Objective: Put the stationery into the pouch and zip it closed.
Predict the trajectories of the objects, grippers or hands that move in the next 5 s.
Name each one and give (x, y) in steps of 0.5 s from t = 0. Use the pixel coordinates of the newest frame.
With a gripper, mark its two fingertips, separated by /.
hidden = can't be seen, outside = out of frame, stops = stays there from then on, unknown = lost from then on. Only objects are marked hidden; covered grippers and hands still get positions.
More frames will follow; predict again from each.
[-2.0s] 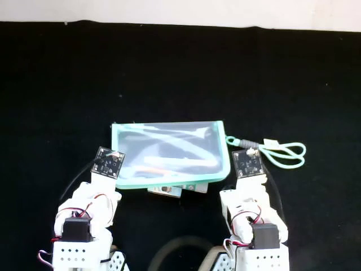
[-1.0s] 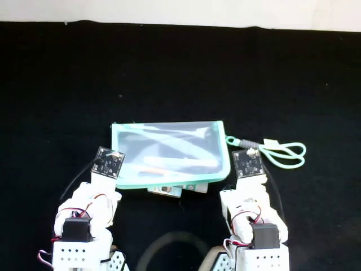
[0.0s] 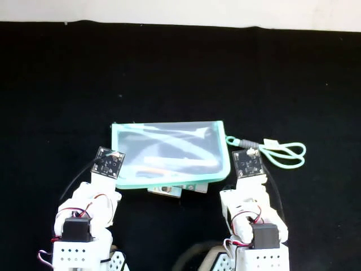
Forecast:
translucent mint zipper pouch: (170, 154) (170, 154) (170, 154) (170, 154) (170, 154) (171, 148) (172, 143) stops
left gripper: (98, 199)/(102, 200) (98, 199)/(102, 200) (98, 199)/(102, 200) (98, 199)/(102, 200) (100, 198)/(104, 199) (108, 178)/(112, 179) (116, 158)/(120, 160) (103, 140)/(106, 141) (90, 115)/(94, 116) (81, 104)/(126, 119) (73, 120)/(119, 131)
right gripper: (228, 186)/(232, 185) (228, 186)/(232, 185) (228, 186)/(232, 185) (228, 186)/(232, 185) (228, 173)/(232, 171) (232, 171)/(236, 170) (236, 170)/(240, 169) (240, 178)/(243, 178) (245, 167)/(249, 165) (248, 154)/(253, 152) (260, 153)/(281, 153)

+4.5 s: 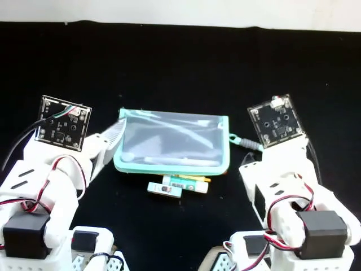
translucent mint zipper pouch: (172, 143) (172, 143) (172, 143) (172, 143) (172, 143) (172, 143) (172, 143) (172, 143) (173, 144) (173, 149) (151, 163)
left gripper: (81, 104)/(126, 119) (73, 120)/(119, 131) (65, 136)/(113, 143) (62, 143)/(111, 148) (67, 149)/(113, 154) stops
right gripper: (248, 154)/(253, 152) (260, 153)/(281, 153) (273, 151)/(309, 153) (279, 153)/(318, 156) (281, 149)/(316, 153) (281, 148)/(311, 152) (279, 148)/(291, 150) (284, 132)/(290, 133) (279, 110)/(284, 110) (241, 94)/(246, 92) (206, 87)/(213, 81)

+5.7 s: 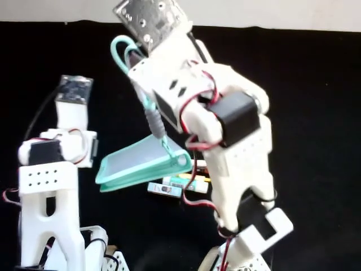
translucent mint zipper pouch: (146, 162) (144, 148) (140, 142) (140, 141) (138, 139) (132, 134) (122, 130) (129, 133) (137, 136) (144, 140) (150, 149)
left gripper: (55, 148)/(98, 149) (27, 135)/(67, 128) (30, 128)/(67, 124) (65, 136)/(85, 139) (99, 153)/(104, 155) (111, 146)/(115, 148) (97, 135)/(101, 137) (98, 131)/(102, 133) (99, 127)/(103, 129) (102, 123)/(106, 125) (111, 122)/(115, 123)
right gripper: (132, 51)/(138, 46) (142, 25)/(147, 22) (140, 14)/(145, 11) (139, 13)/(144, 10) (140, 18)/(146, 15) (144, 31)/(149, 27) (151, 42)/(156, 37) (149, 48)/(156, 40) (148, 55)/(155, 44) (144, 62)/(152, 48) (130, 71)/(136, 56)

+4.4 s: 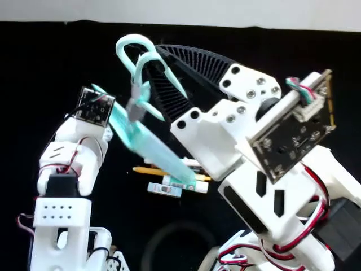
translucent mint zipper pouch: (143, 138) (149, 148) (155, 157) (160, 176) (159, 188) (154, 200) (136, 212) (130, 211) (129, 209) stops
left gripper: (100, 124)/(104, 125) (109, 122)/(113, 124) (119, 121)/(123, 122) (121, 120)/(125, 122) (121, 120)/(125, 122) (128, 122)/(132, 124) (130, 125)/(136, 127) (109, 125)/(121, 128) (88, 129)/(110, 132) (69, 131)/(99, 133) (53, 129)/(85, 130)
right gripper: (147, 60)/(155, 46) (133, 69)/(139, 54) (119, 78)/(124, 62) (117, 71)/(123, 55) (123, 69)/(131, 56) (84, 101)/(90, 91) (73, 118)/(78, 108) (91, 108)/(96, 99) (106, 106)/(112, 97) (118, 104)/(124, 94) (118, 104)/(124, 94)

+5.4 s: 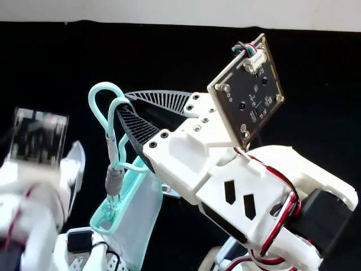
translucent mint zipper pouch: (130, 208) (131, 207) (133, 206) (133, 206) (132, 203) (133, 203) (137, 202) (134, 205) (132, 203) (157, 186) (181, 168)
yellow pen: hidden hidden (172, 174) (172, 174) (172, 174) (172, 174) (172, 174) (172, 174) (172, 174) (174, 170) (176, 167)
green and white glue stick: hidden (185, 184) (185, 184) (185, 184) (185, 184) (185, 184) (185, 184) (185, 184) (185, 184) (187, 180) (189, 177)
eraser in blue sleeve: (165, 190) (165, 190) (165, 190) (165, 190) (165, 190) (165, 190) (165, 190) (165, 190) (165, 190) (168, 185) (172, 181)
left gripper: (45, 139)/(78, 141) (42, 184)/(71, 182) (45, 184)/(75, 182) (56, 172)/(85, 174) (74, 167)/(101, 173) (83, 171)/(108, 177) (92, 173)/(116, 180) (103, 176)/(107, 178) (99, 171)/(102, 173) (100, 172)/(104, 174) (102, 172)/(105, 174)
right gripper: (118, 104)/(124, 94) (122, 101)/(129, 90) (128, 96)/(134, 86) (127, 94)/(134, 84) (125, 84)/(132, 76) (127, 82)/(134, 74) (135, 75)/(142, 68) (146, 67)/(153, 60) (148, 62)/(156, 54) (175, 44)/(183, 37) (201, 27)/(210, 20)

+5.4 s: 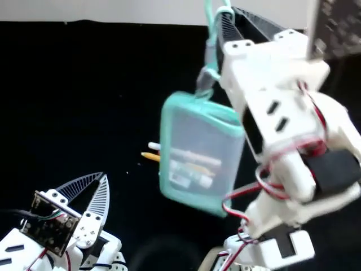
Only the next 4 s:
translucent mint zipper pouch: (201, 154) (188, 159) (176, 165) (165, 167) (160, 162) (155, 165) (137, 164) (131, 153) (149, 167)
left gripper: (103, 173)/(106, 174) (98, 170)/(101, 171) (94, 167)/(97, 168) (90, 164)/(93, 166) (89, 164)/(105, 169) (89, 164)/(113, 171) (96, 155)/(109, 159) (96, 132)/(101, 134) (96, 117)/(100, 118)
right gripper: (223, 12)/(232, 7) (202, 27)/(210, 19) (180, 41)/(189, 30) (164, 48)/(172, 36) (121, 50)/(129, 39) (86, 53)/(93, 42) (91, 46)/(98, 34) (107, 43)/(114, 30) (117, 45)/(123, 32)

